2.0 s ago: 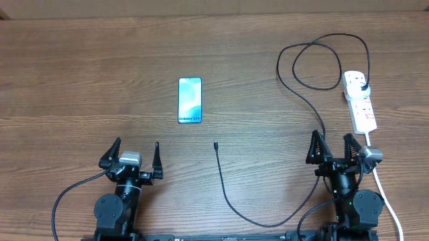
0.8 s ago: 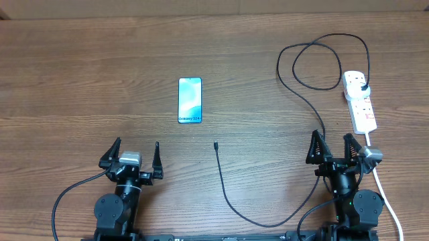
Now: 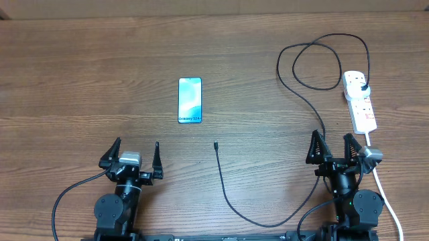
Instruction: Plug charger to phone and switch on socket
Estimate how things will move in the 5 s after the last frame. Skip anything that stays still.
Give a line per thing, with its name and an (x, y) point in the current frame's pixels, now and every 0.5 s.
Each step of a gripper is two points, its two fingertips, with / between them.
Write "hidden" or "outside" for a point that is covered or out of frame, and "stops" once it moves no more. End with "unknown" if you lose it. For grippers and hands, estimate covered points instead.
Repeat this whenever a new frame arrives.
robot's left gripper: (120, 140)/(156, 143) (120, 140)/(156, 143) (120, 140)/(156, 143) (120, 140)/(156, 143) (120, 140)/(156, 143) (120, 140)/(156, 143) (120, 140)/(156, 143) (116, 143)/(153, 145) (117, 126)/(156, 133) (150, 127)/(181, 123) (168, 133)/(192, 123)

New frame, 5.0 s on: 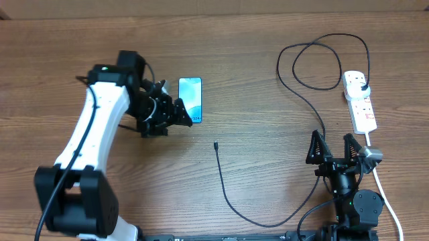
robot's left gripper: (168, 133)/(192, 123) (174, 134)/(203, 126) (174, 128)/(204, 122) (178, 115)/(206, 109) (174, 113)/(203, 108) (173, 110)/(202, 105) (174, 108)/(203, 103) (175, 108)/(203, 103) (175, 100)/(204, 95) (173, 104)/(201, 99) (174, 104)/(202, 99)

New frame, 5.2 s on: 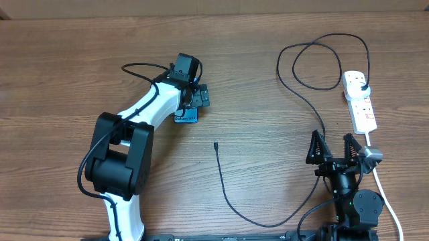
Galaxy phone with blue screen: (186, 100) (187, 100) (187, 100) (187, 100) (191, 100) (198, 100) stops
robot's left gripper: (175, 104)/(203, 99) (176, 105)/(204, 100) (176, 105)/(204, 100) (176, 105)/(203, 100) (179, 106)/(201, 102) (190, 107)/(204, 104) (185, 110)/(212, 104) (174, 121)/(197, 115) (200, 93)/(200, 93) (209, 95)/(209, 95) (208, 81)/(211, 80)

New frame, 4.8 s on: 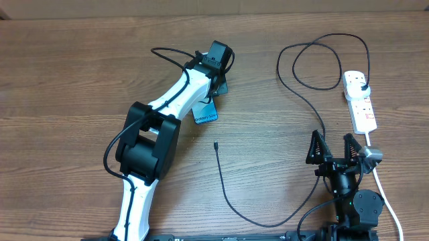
Galaxy phone with blue screen: (201, 100) (201, 100) (201, 100) (202, 103) (202, 108) (202, 110) (202, 113) (201, 116) (202, 119) (205, 119) (207, 119)
robot's left gripper: (209, 88)/(210, 87) (204, 71)/(213, 69) (196, 70)/(215, 68) (194, 80)/(214, 79) (187, 85)/(215, 83) (180, 93)/(208, 91) (176, 98)/(204, 95) (179, 105)/(207, 101) (183, 112)/(210, 104) (191, 116)/(218, 106) (193, 115)/(219, 107)

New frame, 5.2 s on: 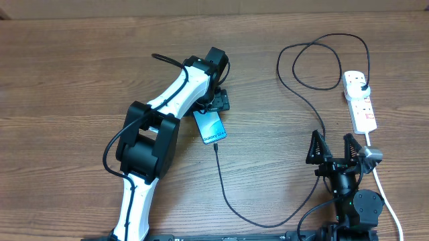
Galaxy phone with blue screen: (208, 119) (199, 117) (189, 114) (184, 113) (181, 112) (179, 111) (177, 110) (175, 109) (172, 107) (178, 110) (184, 112)
robot's left gripper: (192, 114)/(220, 110) (177, 108)/(206, 105) (166, 108)/(194, 104) (173, 120)/(200, 110) (185, 127)/(213, 118) (169, 126)/(197, 123) (159, 124)/(187, 118) (162, 113)/(190, 107) (160, 112)/(188, 105) (159, 111)/(187, 104) (160, 111)/(185, 108)

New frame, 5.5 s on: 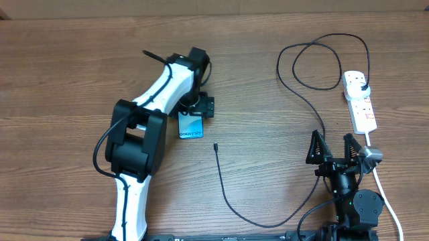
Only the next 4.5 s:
robot's right gripper: (317, 132)/(346, 135) (317, 132)/(346, 135) (317, 132)/(346, 135) (317, 132)/(346, 135) (317, 132)/(346, 135) (317, 132)/(346, 135) (317, 132)/(346, 135) (317, 132)/(347, 134) (305, 138)/(334, 134) (314, 127)/(346, 125)

